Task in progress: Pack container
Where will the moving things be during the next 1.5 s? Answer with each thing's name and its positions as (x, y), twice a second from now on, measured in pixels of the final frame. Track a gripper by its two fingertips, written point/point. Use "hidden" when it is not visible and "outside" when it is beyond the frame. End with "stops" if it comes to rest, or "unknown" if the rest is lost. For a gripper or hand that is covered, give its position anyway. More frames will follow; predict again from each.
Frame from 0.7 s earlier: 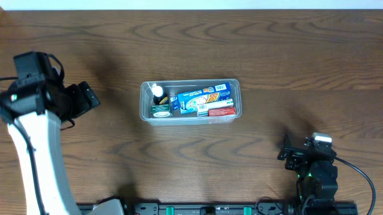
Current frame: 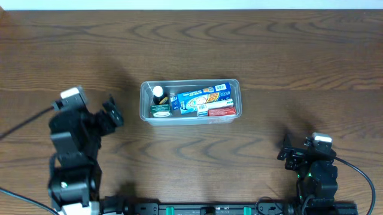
robot's left gripper: (80, 100)/(113, 91) (94, 123)/(124, 116) (105, 130)/(134, 126) (103, 127)/(133, 124)

